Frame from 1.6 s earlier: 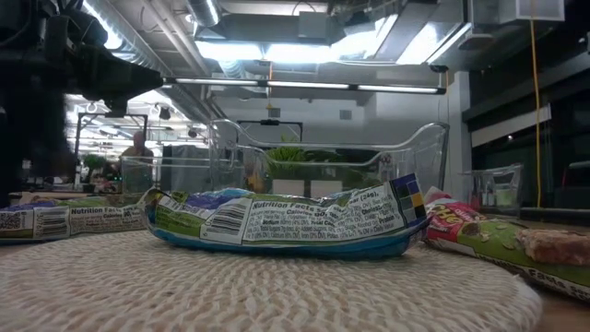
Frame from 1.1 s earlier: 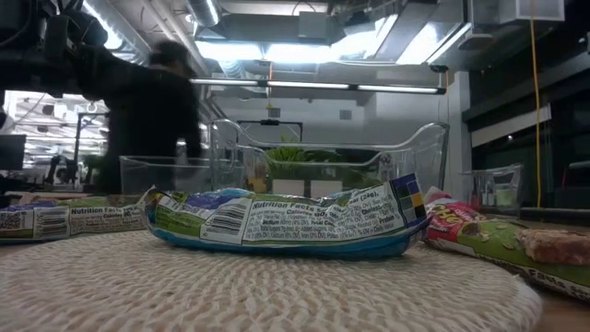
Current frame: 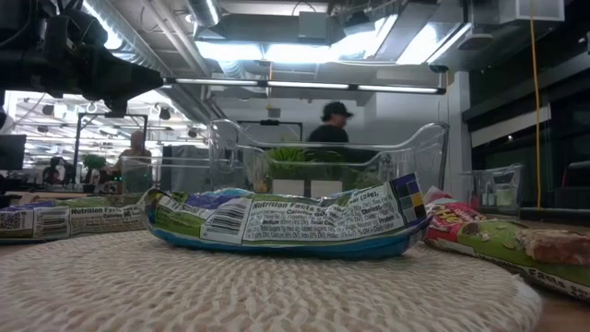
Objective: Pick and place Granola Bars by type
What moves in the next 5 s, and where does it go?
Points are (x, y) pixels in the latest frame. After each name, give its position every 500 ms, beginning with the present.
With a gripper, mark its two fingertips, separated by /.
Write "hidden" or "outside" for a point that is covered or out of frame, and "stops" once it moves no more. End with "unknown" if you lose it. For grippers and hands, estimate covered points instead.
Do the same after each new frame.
red and green granola bar: (518, 245) (518, 245) (518, 245) (518, 245) (518, 245) (516, 247) (520, 235) (522, 180) hidden hidden (313, 5)
robot's right gripper: outside/(453, 47) (479, 132)/(466, 156) (494, 177)/(479, 177) (498, 233)/(491, 215) (482, 233)/(480, 219) (502, 297)/(493, 258) (500, 285)/(493, 264) (551, 222)/(542, 218) outside outside (317, 25)/(317, 29)

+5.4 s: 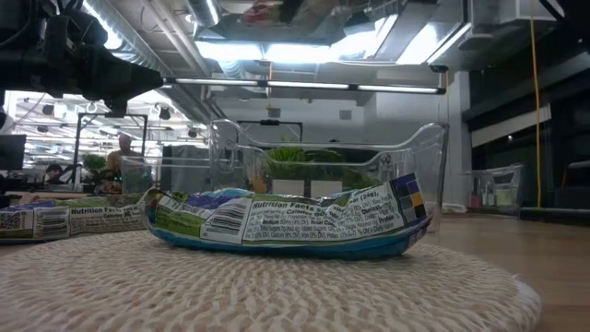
red and green granola bar: (290, 15) (281, 50) (293, 136) (294, 159) (294, 167) (296, 185) (300, 206) stops
robot's right gripper: (284, 35)/(283, 38) (276, 69)/(276, 71) (291, 153)/(291, 154) (293, 179)/(293, 179) (292, 181)/(292, 181) (292, 181)/(293, 182) (295, 179)/(296, 181) (329, 68)/(328, 77) outside outside outside

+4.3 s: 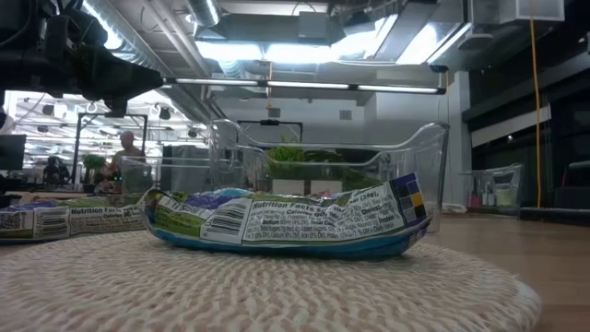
blue and green granola bar: (289, 221) (289, 221) (289, 221) (289, 221) (289, 221) (289, 221) (283, 223) (278, 225) (272, 223) (265, 221) (258, 219)
robot's right gripper: outside outside outside (332, 164)/(308, 160) (346, 198)/(318, 188) (342, 215)/(314, 197) (326, 217)/(307, 201) (359, 291)/(335, 254) (338, 270)/(324, 248) (310, 185)/(306, 183) (351, 199)/(337, 193)

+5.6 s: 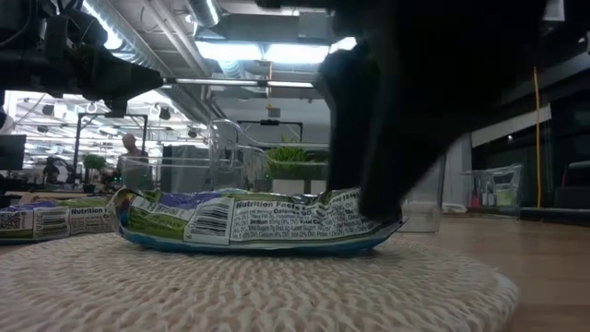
blue and green granola bar: (258, 219) (262, 207) (266, 195) (291, 63) hidden hidden (282, 40) (266, 58) (254, 73) (243, 55) (236, 46)
robot's left gripper: (163, 83)/(160, 79) (163, 83)/(160, 79) (163, 83)/(160, 79) (163, 83)/(160, 79) (163, 83)/(160, 79) (163, 83)/(160, 79) (163, 83)/(160, 79) (163, 83)/(160, 79) (162, 51)/(159, 45) (169, 56)/(166, 48) (195, 60)/(192, 45)
robot's right gripper: (357, 236)/(329, 215) (350, 263)/(332, 244) (336, 240)/(334, 238) (349, 86)/(348, 86) outside (344, 10)/(344, 11) (309, 60)/(309, 61) (288, 75)/(287, 76) (278, 82)/(278, 83) (270, 74)/(269, 74) (263, 64)/(262, 65)

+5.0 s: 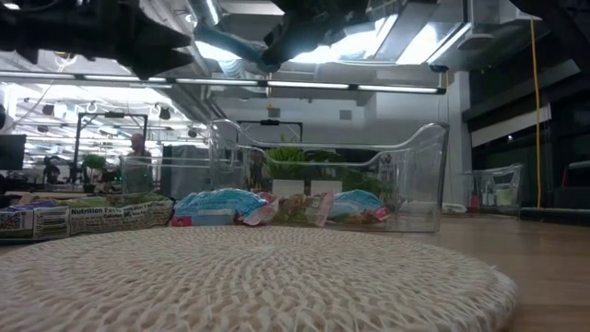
blue and green granola bar: (236, 46) (235, 45) (235, 43) (234, 42) (233, 42) (229, 45) (212, 61) (195, 77) (182, 96) (184, 125) (186, 153)
robot's left gripper: (195, 60)/(192, 45) (217, 44)/(211, 26) (217, 29)/(211, 11) (221, 33)/(218, 20) (221, 33)/(220, 29) (220, 33)/(220, 32) (219, 41)/(219, 40) (194, 58)/(195, 58) (178, 87)/(179, 88) (181, 125)/(183, 126) (187, 146)/(188, 147)
robot's right gripper: (263, 64)/(262, 65) (262, 61)/(261, 62) (261, 61)/(260, 61) (261, 61)/(260, 61) (261, 60)/(260, 61) (263, 57)/(259, 59) (282, 28)/(277, 34) (306, 43)/(301, 51) (319, 67)/(317, 72) (333, 43)/(331, 49) (337, 35)/(334, 42)

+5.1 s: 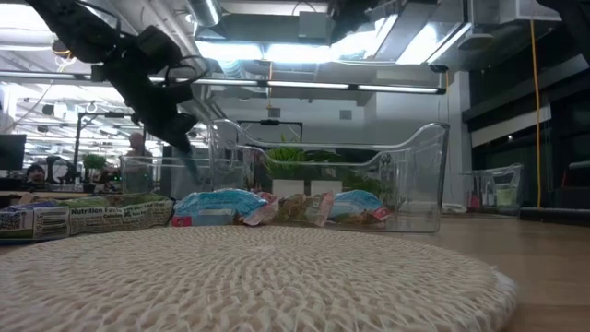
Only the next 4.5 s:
green granola bar: hidden hidden hidden hidden hidden hidden hidden (140, 198) (159, 180) (177, 162)
robot's left gripper: (185, 148)/(187, 149) (174, 139)/(183, 144) (172, 110)/(182, 114) (183, 115)/(187, 116) (164, 130)/(161, 129) (157, 158)/(148, 162) (152, 182)/(141, 192) (154, 204)/(142, 213) (156, 212)/(149, 218) (178, 184)/(178, 184)
robot's right gripper: (337, 34)/(334, 41) (326, 28)/(322, 33) (297, 53)/(294, 57) (380, 25)/(375, 29) (414, 4)/(404, 11) (411, 11)/(400, 17) (415, 32)/(404, 38) stops

